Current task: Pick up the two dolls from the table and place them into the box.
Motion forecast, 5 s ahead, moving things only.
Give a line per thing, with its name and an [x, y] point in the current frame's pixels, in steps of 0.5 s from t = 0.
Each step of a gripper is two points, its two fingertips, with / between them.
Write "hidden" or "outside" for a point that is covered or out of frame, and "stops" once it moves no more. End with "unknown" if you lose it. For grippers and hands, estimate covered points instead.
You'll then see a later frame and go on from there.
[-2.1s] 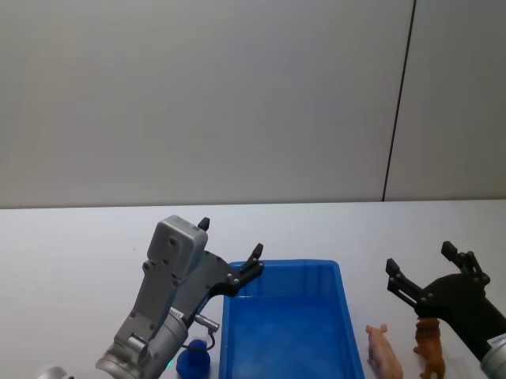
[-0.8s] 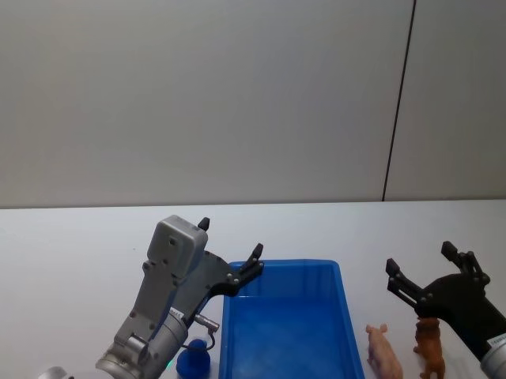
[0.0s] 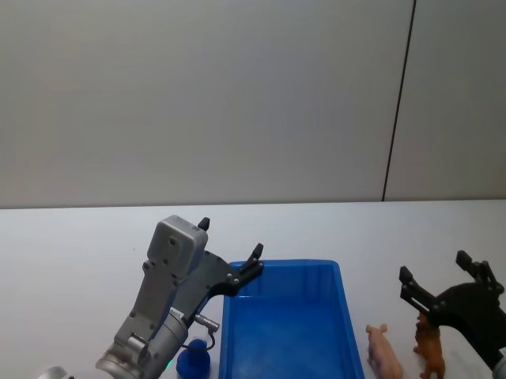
brown toy lion: [429, 346] [429, 346] [429, 346] [429, 346] [429, 346] [429, 346] [429, 346] [426, 341] [406, 313] [380, 287] [330, 293]
robot's right gripper: [404, 273]/[458, 258] [417, 299]/[471, 285] [417, 325]/[471, 313] [411, 343]/[464, 330] [403, 355]/[454, 342] [404, 366]/[454, 354] [417, 366]/[455, 357] [421, 360]/[436, 356] [406, 337]/[420, 332] [373, 303]/[387, 297] [320, 299]/[338, 289]

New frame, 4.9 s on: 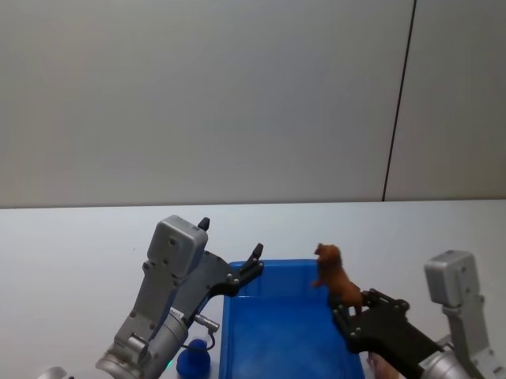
brown toy lion: [337, 278] [304, 355] [303, 355] [303, 355] [303, 355] [303, 355] [303, 355] [303, 355] [303, 355] [302, 355] [301, 358]
pink toy pig: [383, 355] [383, 355] [383, 355] [383, 355] [383, 355] [383, 355] [384, 353] [388, 347] [381, 326] [345, 303] [297, 320]
robot's right gripper: [329, 298]/[343, 290] [306, 306]/[340, 286] [328, 303]/[375, 281] [361, 317]/[411, 299] [372, 346]/[422, 329] [366, 368]/[415, 350] [366, 376]/[406, 360] [383, 369]/[403, 362] [378, 342]/[397, 334] [342, 309]/[360, 301] [313, 304]/[346, 288]

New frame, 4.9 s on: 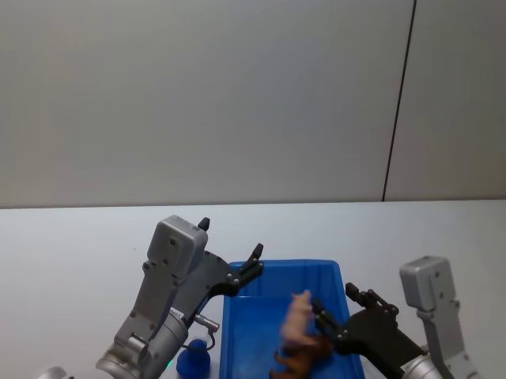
robot's left gripper: [205, 222]/[256, 247] [205, 222]/[256, 247] [205, 222]/[256, 247] [205, 222]/[255, 247] [188, 232]/[238, 255] [162, 257]/[212, 277] [152, 283]/[200, 305] [150, 302]/[195, 327] [158, 313]/[202, 339] [167, 322]/[209, 349] [177, 333]/[206, 352]
robot's right gripper: [317, 303]/[344, 290] [318, 301]/[366, 281] [353, 295]/[403, 279] [371, 294]/[423, 280] [376, 294]/[428, 280] stops

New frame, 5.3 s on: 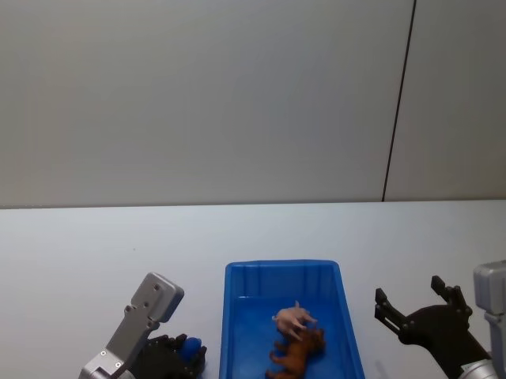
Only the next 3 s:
blue toy duck: [188, 358] [188, 349] [192, 306] [217, 278] [235, 305] [253, 331] [263, 347]
robot's left gripper: [183, 340]/[199, 351] [187, 334]/[197, 340] [190, 294]/[197, 298] [217, 266]/[221, 269] [249, 255]/[266, 270] [251, 246]/[288, 279] [252, 244]/[293, 282]

